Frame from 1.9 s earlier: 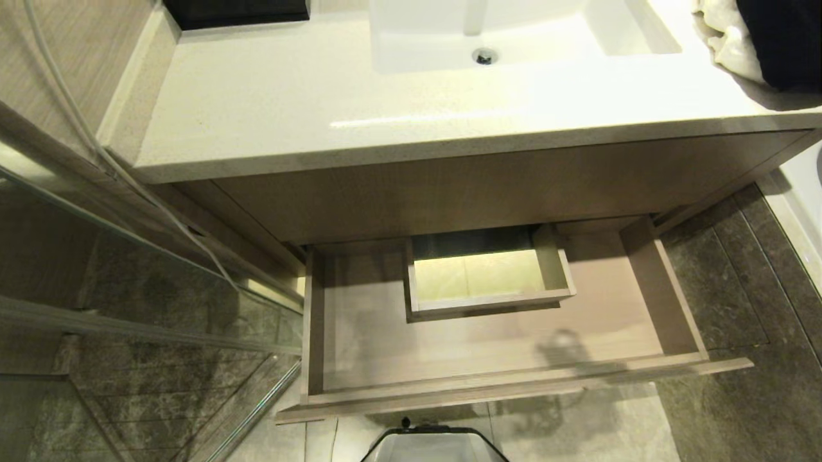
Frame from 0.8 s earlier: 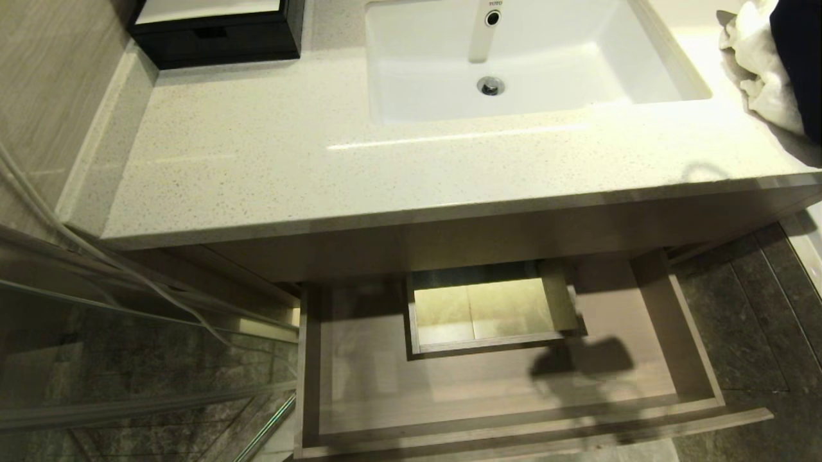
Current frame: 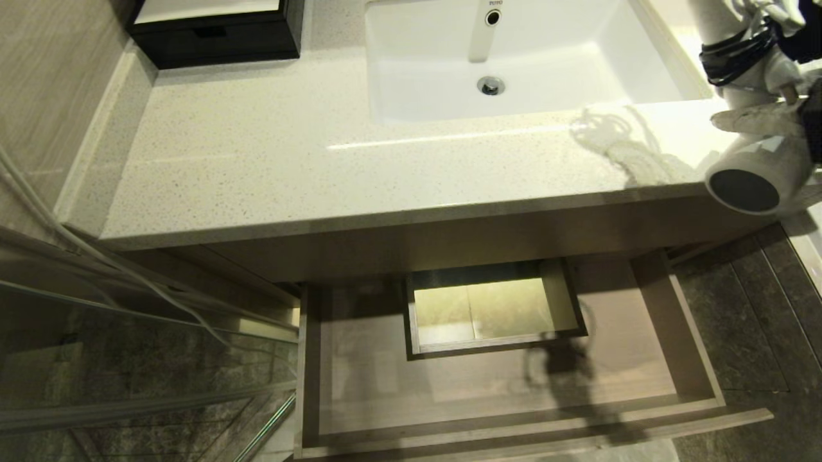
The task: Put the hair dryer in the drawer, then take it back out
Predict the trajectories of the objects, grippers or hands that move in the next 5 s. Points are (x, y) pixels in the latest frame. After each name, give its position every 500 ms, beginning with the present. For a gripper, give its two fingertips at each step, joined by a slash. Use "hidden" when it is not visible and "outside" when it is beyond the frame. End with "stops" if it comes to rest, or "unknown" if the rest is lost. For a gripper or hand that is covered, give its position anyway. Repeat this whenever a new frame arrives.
white hair dryer: (755, 109) (692, 111) (650, 113) (647, 116) (652, 120) (656, 121) (656, 121) (651, 114) (643, 103) (622, 66) (604, 33)
wooden drawer: (502, 354) (502, 354) (502, 354) (502, 354) (502, 354) (502, 354) (502, 354) (502, 350) (501, 344) (496, 314) (490, 284)
robot's right gripper: (725, 110)/(750, 80) (648, 115)/(666, 89) (617, 126)/(632, 103) (615, 123)/(630, 99) (612, 129)/(639, 86) (618, 126)/(654, 68) (699, 74)/(734, 30) outside outside outside outside

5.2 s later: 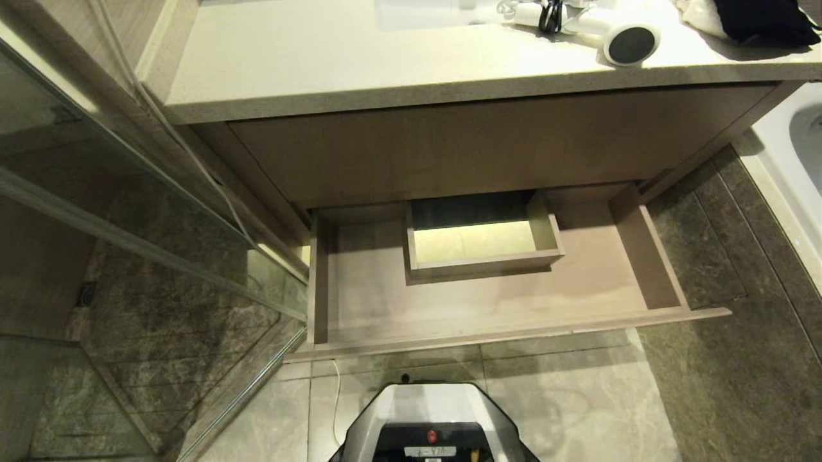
white hair dryer: (597, 22) (596, 3) hidden hidden hidden hidden hidden hidden hidden hidden hidden
wooden drawer: (488, 272) (487, 252) (491, 241) (495, 232) (499, 238) (505, 254) (506, 257) (506, 258) (506, 257) (495, 217) (485, 177)
robot's right gripper: outside outside outside outside outside outside (788, 373)/(789, 372) (742, 355)/(744, 355) (727, 339)/(728, 339) (717, 255)/(718, 255) (738, 180)/(739, 179)

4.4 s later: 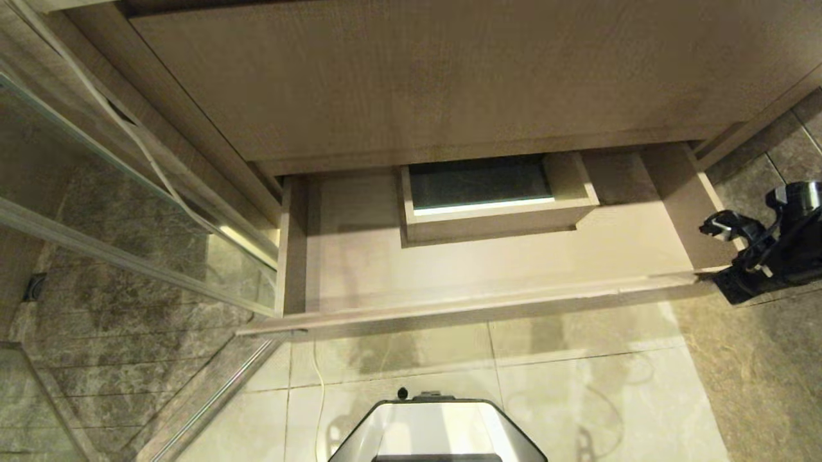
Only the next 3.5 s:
wooden drawer: (497, 225) (487, 185) (478, 145) (475, 135) stops
robot's right gripper: (716, 281)/(718, 280) (735, 179)/(737, 179) (758, 186)/(759, 186) outside outside outside outside outside

